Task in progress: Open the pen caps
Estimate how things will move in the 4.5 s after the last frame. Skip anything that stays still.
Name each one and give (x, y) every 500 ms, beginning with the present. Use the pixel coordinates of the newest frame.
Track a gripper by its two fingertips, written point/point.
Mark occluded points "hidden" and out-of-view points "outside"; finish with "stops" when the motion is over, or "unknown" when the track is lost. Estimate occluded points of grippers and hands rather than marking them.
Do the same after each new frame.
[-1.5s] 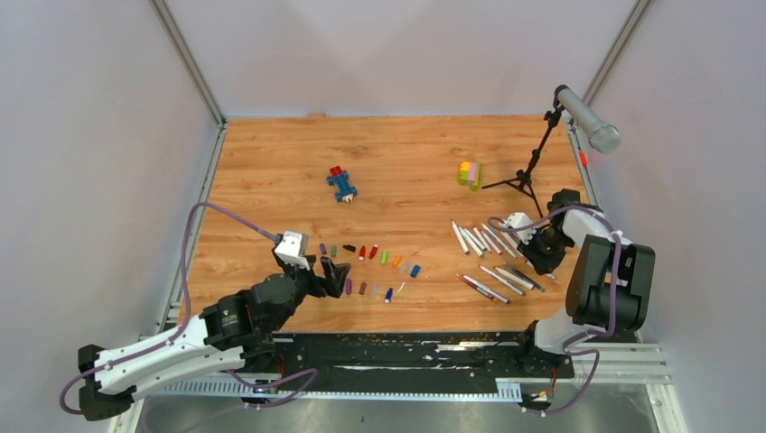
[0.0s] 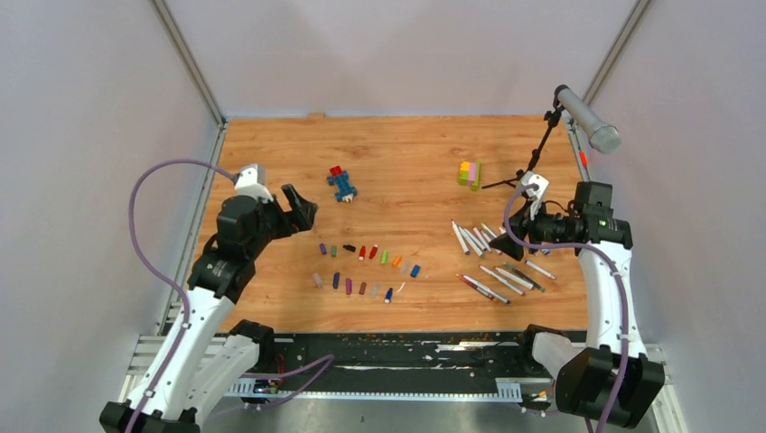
robot's left gripper: (286, 212)/(316, 206) (265, 199)/(298, 195) (267, 207)/(300, 206) (266, 210)/(299, 210) stops
robot's right gripper: (490, 242)/(501, 225) (489, 230)/(509, 201) (489, 228)/(512, 199) (491, 216)/(516, 192) (492, 211)/(518, 191) stops

